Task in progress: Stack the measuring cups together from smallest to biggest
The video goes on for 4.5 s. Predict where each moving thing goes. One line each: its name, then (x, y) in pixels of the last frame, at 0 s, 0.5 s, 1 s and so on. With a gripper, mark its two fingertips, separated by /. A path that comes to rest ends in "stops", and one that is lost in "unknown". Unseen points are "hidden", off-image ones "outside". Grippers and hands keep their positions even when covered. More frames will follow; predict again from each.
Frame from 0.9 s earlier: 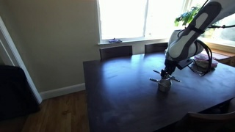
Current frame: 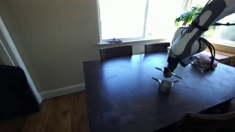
small steel measuring cup: (169, 74) (166, 70) (167, 74) (168, 77) (170, 80) (168, 81) (166, 82) (166, 83) stops
gripper: (171, 74)/(166, 77) (167, 70)/(163, 74) (168, 74)/(165, 78) (172, 80)/(171, 85) (172, 80)/(170, 86) (169, 81)/(168, 87) (166, 80)/(165, 86) (166, 79)/(165, 86) (167, 76)/(166, 82) (168, 69)/(168, 74)

